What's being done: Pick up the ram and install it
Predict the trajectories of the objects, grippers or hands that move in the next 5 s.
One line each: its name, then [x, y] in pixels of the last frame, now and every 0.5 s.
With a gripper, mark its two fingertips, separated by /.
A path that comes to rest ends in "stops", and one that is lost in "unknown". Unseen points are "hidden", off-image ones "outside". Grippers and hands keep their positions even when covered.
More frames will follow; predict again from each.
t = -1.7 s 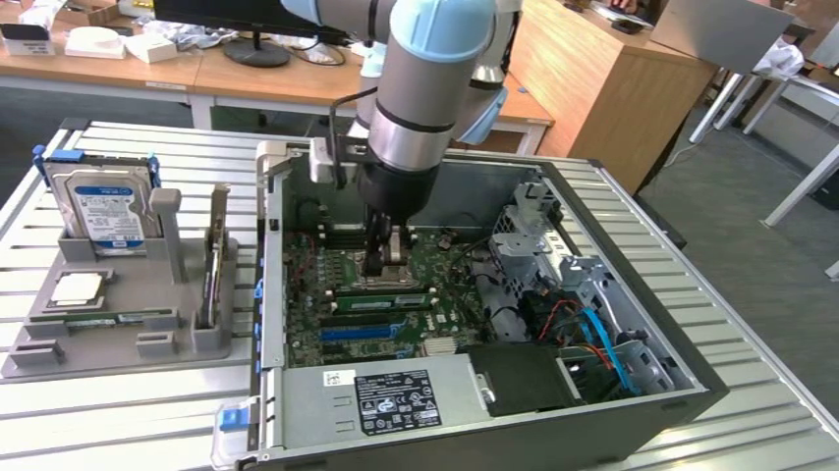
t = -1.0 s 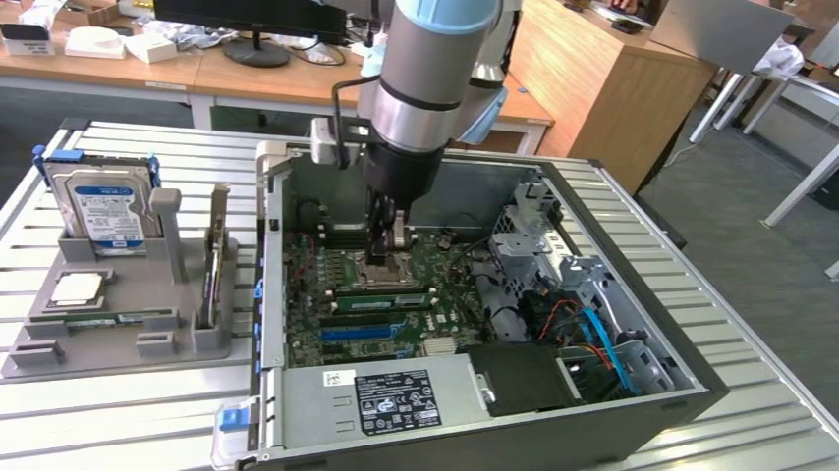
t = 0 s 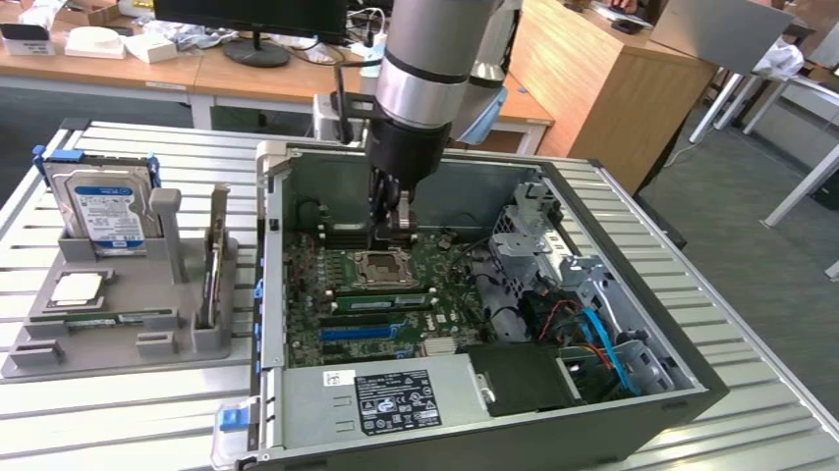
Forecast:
black two-finger gripper: [379, 250]/[380, 247] [381, 242]/[382, 240] [382, 236]/[384, 234] [383, 230]/[384, 228] [384, 226]/[386, 223] [385, 223]/[386, 221] [388, 222]/[389, 220] [392, 222]/[394, 220] [397, 222]/[398, 220] [401, 222]/[402, 220] [405, 222]/[406, 220]

